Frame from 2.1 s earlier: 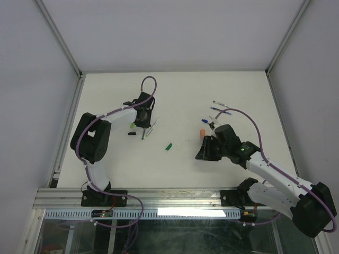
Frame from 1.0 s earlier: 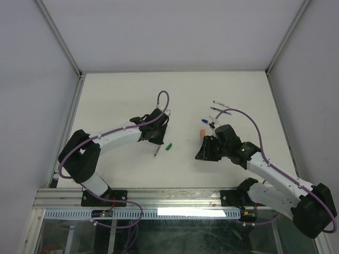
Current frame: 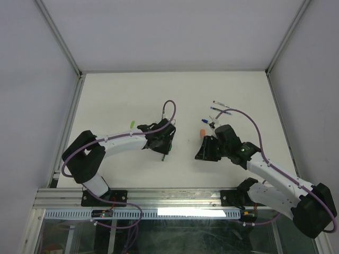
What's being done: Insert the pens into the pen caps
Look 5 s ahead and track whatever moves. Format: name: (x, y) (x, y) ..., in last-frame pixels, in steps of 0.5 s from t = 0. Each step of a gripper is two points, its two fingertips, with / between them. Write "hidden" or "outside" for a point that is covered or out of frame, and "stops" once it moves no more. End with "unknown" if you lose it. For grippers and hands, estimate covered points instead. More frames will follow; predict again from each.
white pen with green end: (168, 148) (168, 148) (168, 149) (168, 150) (167, 151) (168, 151) (169, 151) (169, 152) (172, 152) stops
robot's left gripper: (162, 151)/(168, 152) (163, 156)/(167, 157) (163, 156)/(165, 157) (162, 158)/(164, 159) (162, 158)/(164, 159) (163, 158)/(167, 159) (165, 159)/(167, 159) (163, 159)/(165, 160) (164, 159)/(165, 159) (162, 155)/(164, 156) (143, 136)/(147, 136)
robot's right gripper: (196, 157)/(200, 158) (195, 158)/(199, 159) (190, 156)/(194, 157) (178, 151)/(182, 153) (167, 149)/(171, 151) (174, 150)/(178, 152) (180, 153)/(184, 155) (178, 152)/(182, 155) (167, 148)/(172, 150) (175, 148)/(180, 149) (174, 151)/(180, 149)

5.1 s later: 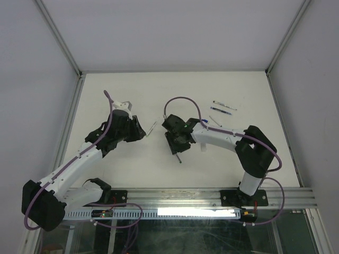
white pen with green end: (174, 152) (174, 152) (174, 152) (174, 151) (173, 151) (170, 152) (168, 152) (165, 151) (163, 150) (161, 148) (159, 146)
robot's left gripper: (140, 134)/(145, 133) (135, 132)/(141, 132) (135, 132)/(141, 132) (135, 132)/(141, 132) (135, 131)/(141, 131) (136, 135)/(142, 134) (141, 141)/(147, 139) (146, 144)/(153, 141) (149, 145)/(155, 141) (152, 144)/(158, 141) (154, 142)/(159, 139)
robot's right gripper: (174, 153)/(180, 151) (176, 157)/(181, 154) (177, 158)/(180, 156) (179, 159)/(179, 158) (176, 158)/(177, 158) (173, 160)/(174, 160) (170, 160)/(170, 160) (166, 159)/(167, 158) (164, 158)/(165, 157) (162, 157)/(163, 156) (158, 153)/(159, 153)

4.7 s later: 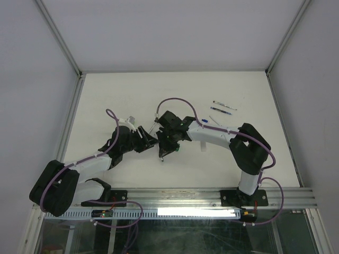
white pen with green end: (159, 148) (158, 146) (157, 144) (156, 142) (154, 143) (153, 143) (152, 143) (150, 143) (151, 138) (148, 131) (144, 125)
robot's left gripper: (153, 144)/(158, 140) (155, 143)/(158, 140) (157, 141)/(158, 141) (157, 141)/(158, 140) (156, 141)/(157, 140) (155, 141)/(156, 140) (154, 141)/(155, 140) (153, 141)/(154, 141) (155, 142)/(157, 141) (155, 138)/(156, 138) (146, 129)/(148, 129)
robot's right gripper: (161, 156)/(161, 155) (157, 152)/(157, 152) (156, 150)/(157, 150) (156, 151)/(160, 150) (153, 152)/(156, 151) (151, 149)/(154, 148) (151, 152)/(154, 151) (152, 155)/(153, 155) (150, 150)/(151, 150) (152, 149)/(156, 149) (181, 146)/(190, 145)

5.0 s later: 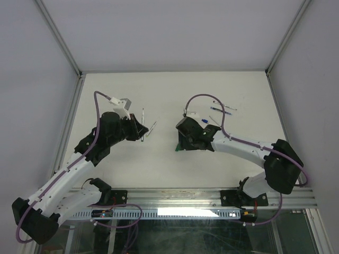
white pen with green end: (142, 125) (135, 125) (128, 125) stops
dark green pen cap: (177, 148) hidden hidden hidden hidden hidden hidden hidden (179, 159) (182, 160) (183, 160)
robot's left gripper: (146, 129)/(147, 129) (135, 130)/(136, 130) (132, 128)/(133, 128) stops
robot's right gripper: (181, 146)/(190, 145) (179, 140)/(186, 135) (181, 152)/(178, 142) (180, 153)/(174, 146) (179, 153)/(174, 148) (178, 151)/(175, 148) (179, 150)/(176, 146) (177, 151)/(177, 150) (176, 159)/(177, 158) (183, 159)/(185, 158) (183, 159)/(185, 158)

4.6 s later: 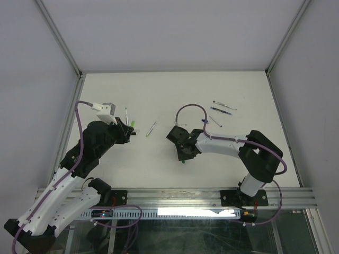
white pen with green end: (128, 125) (127, 126) (127, 126) (127, 126) (127, 126) (127, 126) (129, 127) (132, 128) (160, 145) (164, 149) (169, 152)
dark green pen cap: (183, 160) (183, 160) (183, 160) (183, 159) (186, 160) (190, 161) (193, 160) (194, 159) (197, 158) stops
robot's left gripper: (131, 128)/(132, 128) (131, 129)/(132, 129) (129, 129)/(131, 129) (130, 129)/(131, 129) (130, 130)/(132, 130) (130, 130)/(132, 130) (131, 130)/(132, 130) (135, 131)/(136, 131) (162, 150)/(164, 150) (171, 155)/(172, 155) (170, 157)/(171, 157)
robot's right gripper: (182, 159)/(185, 158) (183, 159)/(185, 158) (183, 159)/(185, 159) (183, 159)/(184, 159) (183, 158)/(184, 158) (190, 159)/(192, 159) (192, 158)/(194, 158) (194, 157)/(195, 157) stops

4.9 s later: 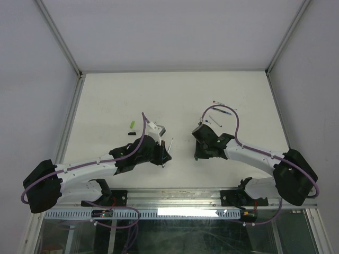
white pen with green end: (168, 152) (173, 153) (178, 154) (180, 154) (181, 155) (181, 155) (180, 155) stops
dark green pen cap: (196, 157) (192, 154) (189, 151) (184, 153) (180, 154) (179, 154) (179, 154) (178, 155) stops
robot's left gripper: (169, 157)/(171, 157) (172, 157)/(173, 157) (181, 158)/(182, 158) (183, 158)/(184, 159) (183, 160)/(184, 160) (183, 160)/(184, 160) (183, 160)/(184, 160) (182, 161)/(183, 162) stops
robot's right gripper: (196, 155)/(197, 155) (191, 153)/(192, 153) (187, 151)/(188, 151) (182, 154)/(183, 153) (180, 156)/(180, 154) (179, 154)/(180, 153) (178, 154)/(178, 153) (177, 156)/(177, 155) (176, 157)/(177, 156) stops

